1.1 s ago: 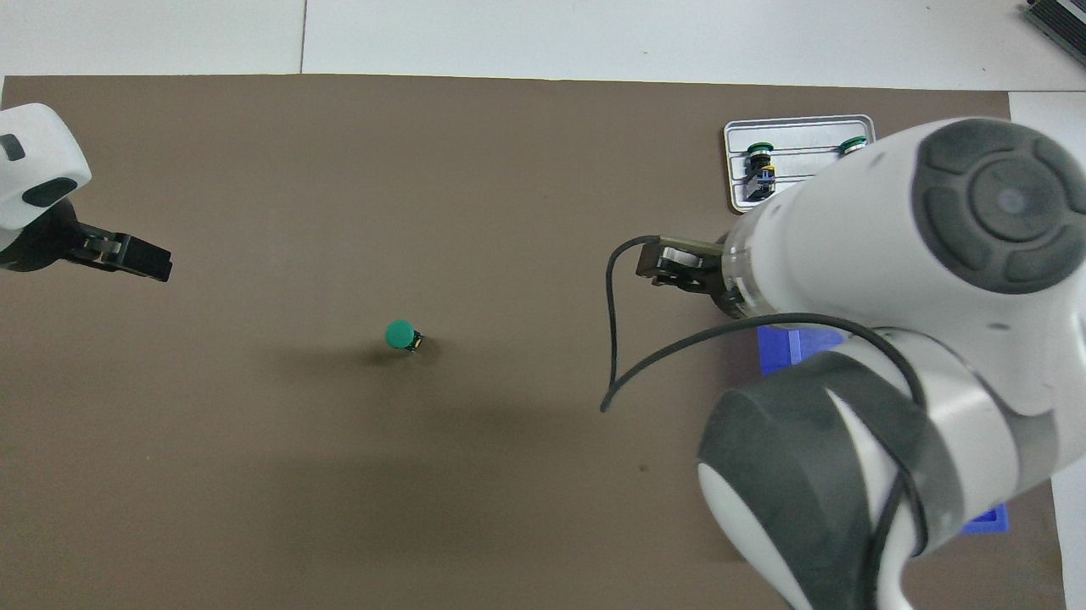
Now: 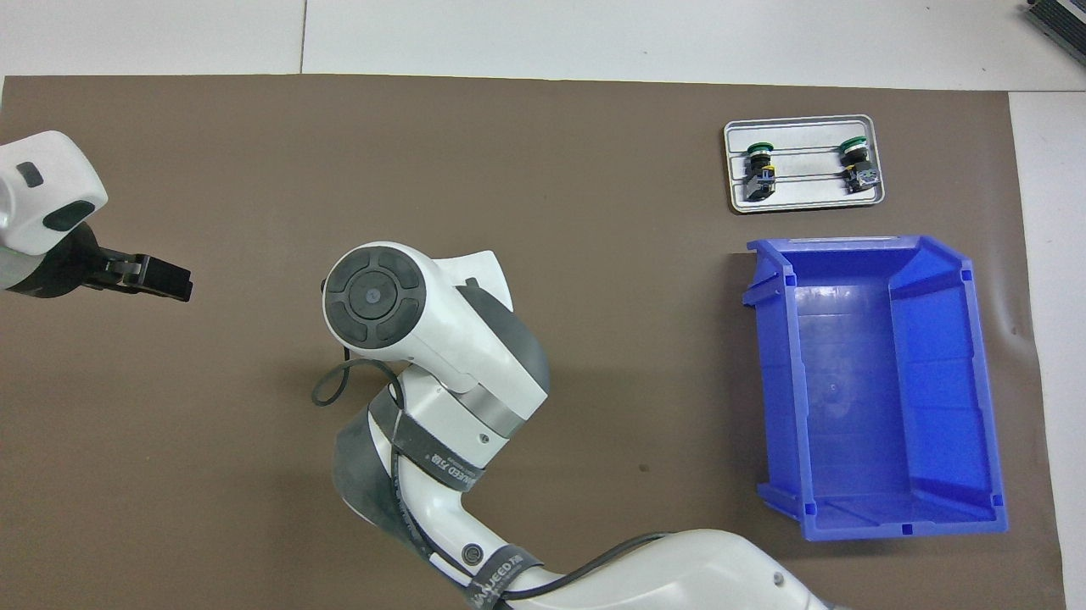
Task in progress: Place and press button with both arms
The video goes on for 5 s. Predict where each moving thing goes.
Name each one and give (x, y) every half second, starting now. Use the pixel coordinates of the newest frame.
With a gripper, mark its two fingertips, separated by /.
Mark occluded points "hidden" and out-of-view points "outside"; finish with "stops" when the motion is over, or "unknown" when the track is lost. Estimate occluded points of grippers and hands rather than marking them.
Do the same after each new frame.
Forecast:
green push button: hidden hidden hidden hidden hidden hidden hidden (705, 267) (863, 278) (864, 278) (836, 283)
robot's left gripper: (180, 287)/(98, 277) (172, 295)/(88, 285) (160, 302)/(74, 291) stops
robot's right gripper: (495, 325)/(432, 298) (443, 330)/(387, 301) (432, 351)/(378, 327) (430, 343)/(386, 323) (418, 339)/(393, 328) (444, 289)/(417, 274) (587, 253)/(558, 235) (785, 280)/(751, 271) (880, 271)/(847, 270) (885, 269)/(855, 271) (862, 270)/(834, 272)

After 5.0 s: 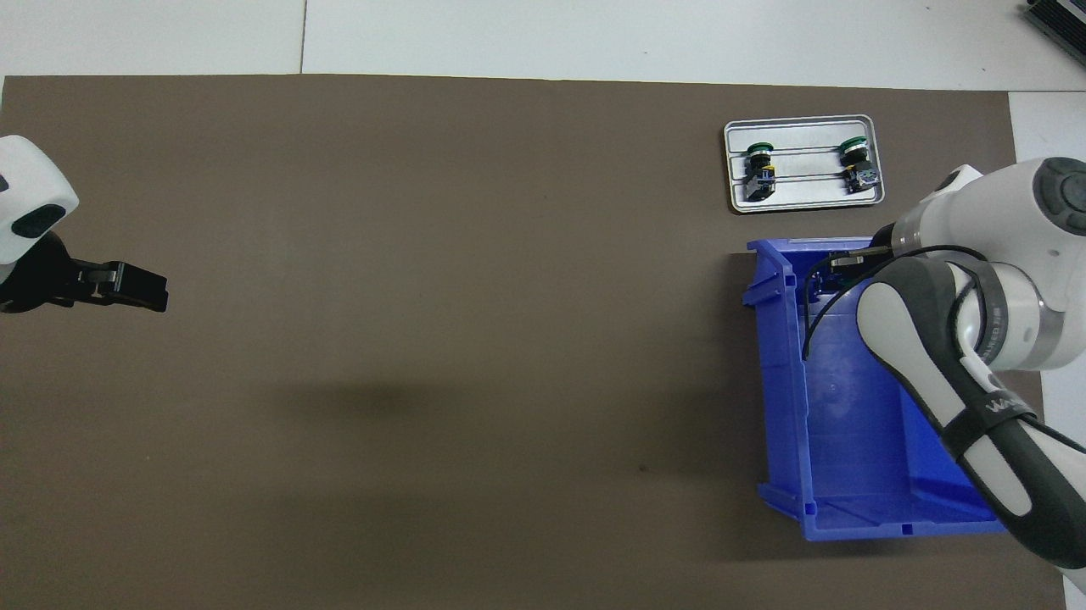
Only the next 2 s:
robot's right gripper: (861, 270)/(834, 272) (851, 278)/(825, 280) (875, 268)/(815, 270) (909, 274)/(837, 270) (986, 252)/(898, 248)

